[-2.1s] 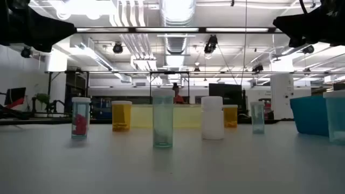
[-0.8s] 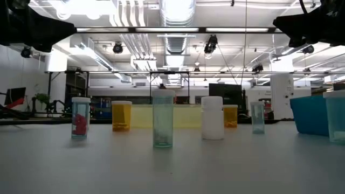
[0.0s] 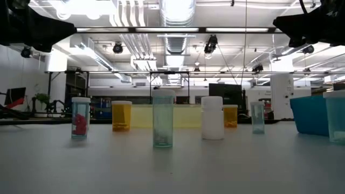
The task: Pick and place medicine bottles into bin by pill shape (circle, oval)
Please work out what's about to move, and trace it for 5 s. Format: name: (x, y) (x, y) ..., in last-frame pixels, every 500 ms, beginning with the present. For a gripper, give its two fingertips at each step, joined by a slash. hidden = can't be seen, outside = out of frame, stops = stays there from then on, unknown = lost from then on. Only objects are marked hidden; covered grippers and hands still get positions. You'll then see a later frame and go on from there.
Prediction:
robot's left gripper: (74, 32)/(72, 31) (74, 32)/(72, 31) (74, 31)/(72, 29) (73, 24)/(71, 18) (74, 24)/(72, 18) (72, 14)/(72, 11) (70, 10)/(70, 7) outside outside stops
robot's right gripper: (271, 31)/(269, 33) (271, 31)/(269, 33) (271, 31)/(269, 33) (271, 31)/(269, 33) (271, 27)/(269, 31) (271, 27)/(269, 30) (266, 23)/(265, 27) (255, 25)/(255, 29) (231, 24)/(232, 27) (202, 29)/(204, 31) (194, 54)/(197, 55)

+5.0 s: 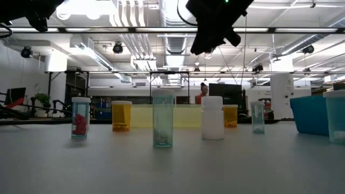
robot's right gripper: (194, 54)/(197, 55) (210, 81)/(214, 81) (206, 80)/(217, 81) (201, 81)/(221, 82) (197, 81)/(218, 82) (199, 101)/(220, 100) (200, 105)/(221, 103) (202, 110)/(221, 107) (206, 110)/(218, 108) (207, 108)/(220, 106) (187, 75)/(199, 77)

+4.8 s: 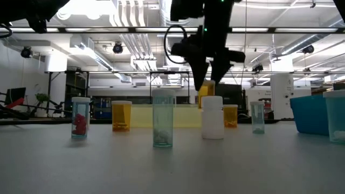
amber pill bottle with white cap: (206, 95) (178, 85) (171, 95) (180, 110) hidden hidden hidden hidden hidden hidden hidden
robot's right gripper: (199, 87)/(211, 87) (171, 70)/(181, 73) (168, 91)/(176, 91) (178, 106)/(186, 105) (177, 108)/(188, 107) (174, 81)/(185, 81) (184, 52)/(193, 55) (204, 32)/(208, 43) (214, 40)/(213, 49) (222, 48)/(218, 56) (227, 45)/(221, 56)

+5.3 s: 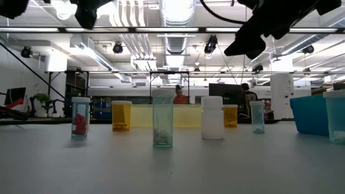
white medicine bottle: (212, 117) (212, 117) (212, 117) (212, 117) (212, 117) (212, 117) (211, 107) (208, 66) hidden hidden (238, 2)
robot's left gripper: outside (141, 34)/(143, 30) (137, 41)/(138, 38) (137, 41)/(139, 38) (138, 40)/(140, 36) (141, 34)/(143, 30) (141, 35)/(143, 31) (141, 34)/(143, 31) (142, 32)/(143, 29) (142, 32)/(143, 30) (147, 24)/(148, 24)
robot's right gripper: (237, 36)/(227, 52) (249, 36)/(236, 52) (239, 60)/(227, 74) (229, 68)/(221, 76) (216, 100)/(212, 100) (208, 103)/(205, 103) (207, 101)/(206, 102) (204, 2)/(201, 17) outside outside outside

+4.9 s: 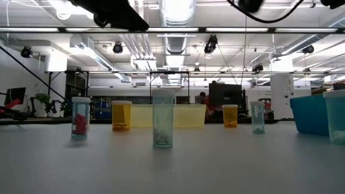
white medicine bottle: hidden (279, 39) (314, 70) (321, 85) (323, 100) hidden hidden hidden hidden hidden hidden
robot's left gripper: (145, 27)/(146, 26) (150, 28)/(152, 28) (151, 22)/(153, 22) (151, 22)/(154, 21) (151, 22)/(154, 21) (151, 22)/(154, 22) (152, 22)/(154, 21) (156, 20)/(157, 18) (156, 19)/(158, 18) (158, 21)/(160, 19) (157, 26)/(159, 23)
robot's right gripper: outside (273, 35)/(275, 47) (310, 64)/(310, 70) (320, 63)/(316, 67) (318, 91)/(316, 91) (317, 102)/(317, 100) (315, 85)/(315, 88) (294, 20)/(288, 35) outside outside (240, 1)/(233, 9)

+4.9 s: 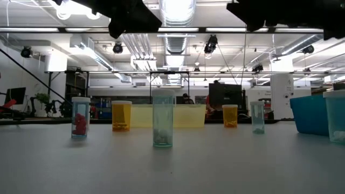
amber pill bottle with white cap: (121, 116) (121, 116) (121, 116) (121, 116) (121, 116) (121, 116) (121, 116) (122, 116) (138, 95) (160, 73) hidden
robot's left gripper: (157, 26)/(158, 24) (158, 24)/(160, 20) (163, 43)/(165, 40) (127, 81)/(129, 80) (126, 85)/(132, 83) (119, 95)/(130, 95) (120, 100)/(130, 101) (121, 109)/(129, 110) (136, 91)/(143, 89) (159, 67)/(164, 65) (147, 89)/(152, 90)
robot's right gripper: outside/(228, 7) (254, 6)/(249, 14) (261, 4)/(254, 13) (257, 6)/(250, 14) (257, 7)/(250, 15) (257, 8)/(250, 16) (256, 8)/(250, 16) (256, 10)/(250, 17) (255, 10)/(250, 17) stops

